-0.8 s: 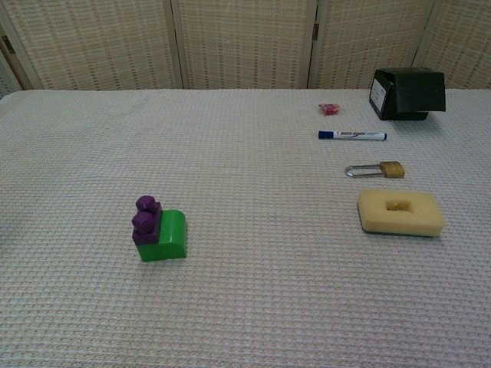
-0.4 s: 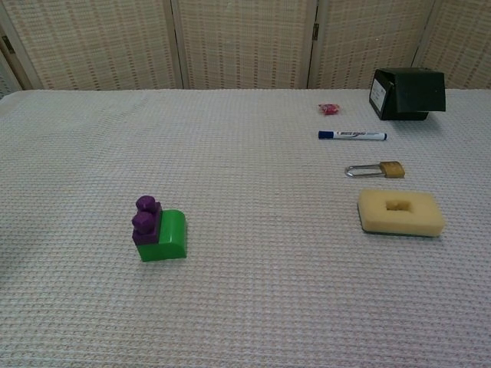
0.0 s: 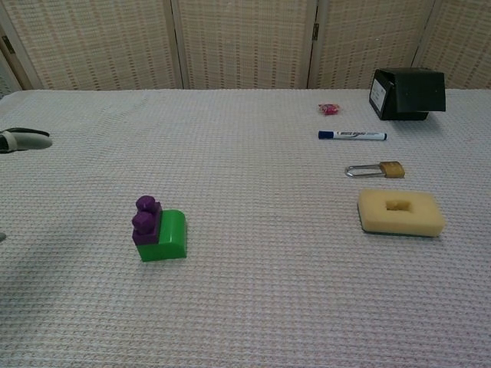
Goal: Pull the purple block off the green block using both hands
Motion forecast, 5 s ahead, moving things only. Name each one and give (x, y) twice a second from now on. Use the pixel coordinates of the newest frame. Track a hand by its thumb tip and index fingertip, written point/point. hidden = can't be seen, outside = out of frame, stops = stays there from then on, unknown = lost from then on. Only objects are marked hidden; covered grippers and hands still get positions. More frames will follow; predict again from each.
purple toy block: (147, 221) (147, 221) (147, 221) (148, 216) (148, 215) (146, 212) (138, 199) (128, 180) (146, 163) (163, 149) (178, 150)
green toy block: (162, 235) (162, 235) (162, 235) (163, 231) (163, 230) (163, 227) (158, 214) (151, 194) (170, 179) (189, 169) (206, 169)
left robot hand: (5, 236)/(51, 143) (87, 237)/(120, 155) (131, 242)/(157, 174) (139, 231)/(155, 181) (141, 232)/(155, 189) (141, 232)/(155, 192) (134, 221)/(146, 180) (127, 204)/(136, 159) (146, 188)/(150, 139) (163, 175)/(165, 125) (179, 178)/(181, 125)
right robot hand: outside outside outside outside outside outside outside (489, 175)/(465, 97) (377, 202)/(338, 131) (292, 192)/(270, 121) (256, 199)/(242, 135)

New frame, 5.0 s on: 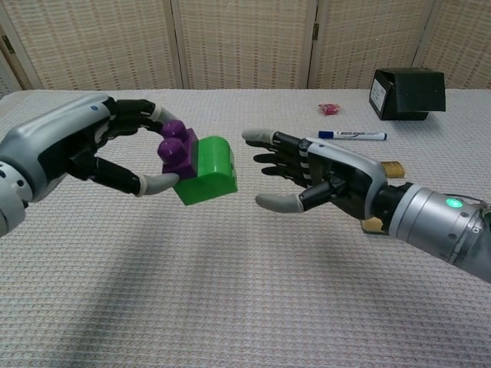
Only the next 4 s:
purple toy block: (178, 150) (202, 156) (213, 158) (209, 139) (192, 115) (123, 147) (134, 185) (146, 205) (162, 229)
green toy block: (206, 169) (225, 177) (229, 180) (239, 179) (262, 175) (343, 163) (395, 207) (367, 232) (354, 227)
left robot hand: (179, 178)/(181, 125) (202, 184)/(202, 129) (213, 185)/(211, 130) (210, 166)/(207, 110) (193, 143)/(189, 86) (122, 170)/(126, 124) (131, 207)/(141, 164) (133, 215)/(150, 167) (92, 209)/(119, 134)
right robot hand: (256, 199)/(242, 135) (235, 203)/(226, 140) (220, 201)/(222, 150) (231, 200)/(234, 152) (256, 198)/(253, 148) (342, 191)/(316, 144) (401, 235)/(363, 191) (426, 247)/(371, 182) (479, 200)/(421, 122)

